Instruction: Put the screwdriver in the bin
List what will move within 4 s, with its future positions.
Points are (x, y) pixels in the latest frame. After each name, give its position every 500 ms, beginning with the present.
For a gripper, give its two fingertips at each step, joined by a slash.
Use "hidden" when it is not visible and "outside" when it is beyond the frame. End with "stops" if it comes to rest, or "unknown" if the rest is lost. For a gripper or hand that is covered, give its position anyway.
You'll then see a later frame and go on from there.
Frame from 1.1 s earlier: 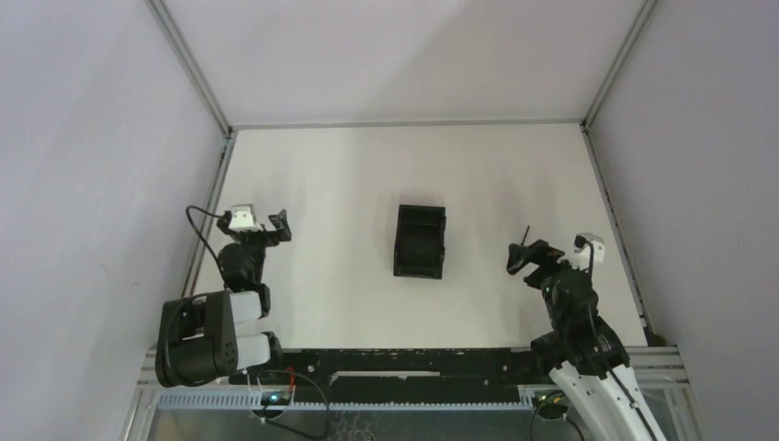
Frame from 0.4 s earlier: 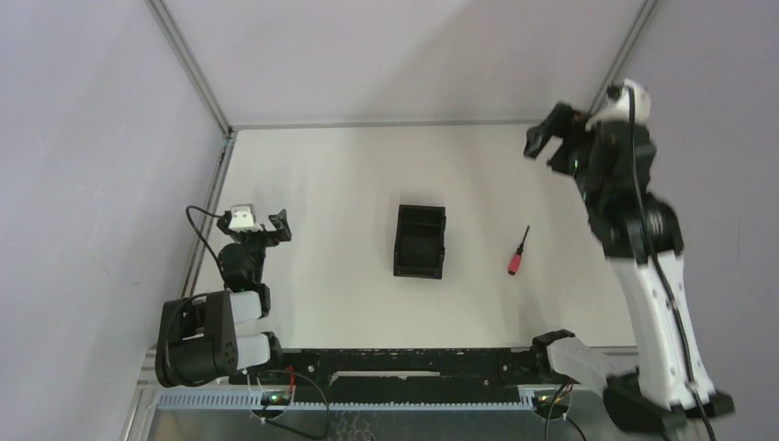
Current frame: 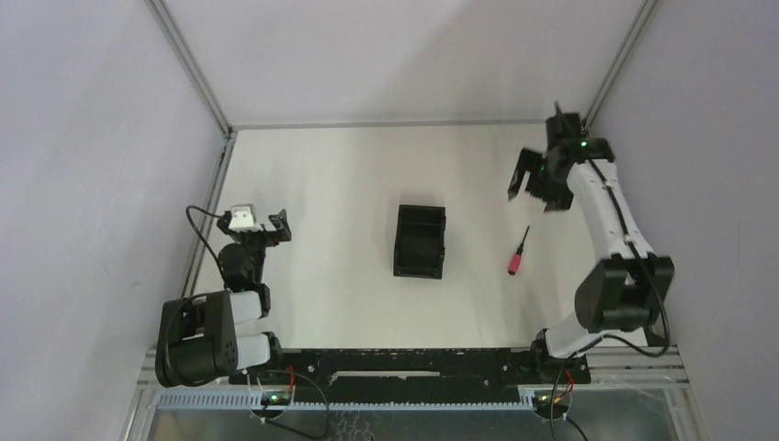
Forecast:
red-handled screwdriver: (520, 251) (520, 250) (523, 239) (521, 208) (435, 207) (418, 241) (419, 246) stops
right gripper: (510, 199)/(545, 211) (507, 256)/(528, 262) (518, 243)/(526, 245) (515, 212)/(525, 215) (431, 213)/(440, 212) (414, 246)/(425, 242) (405, 235)/(429, 228) (434, 224)/(457, 223) (486, 231)/(508, 235)

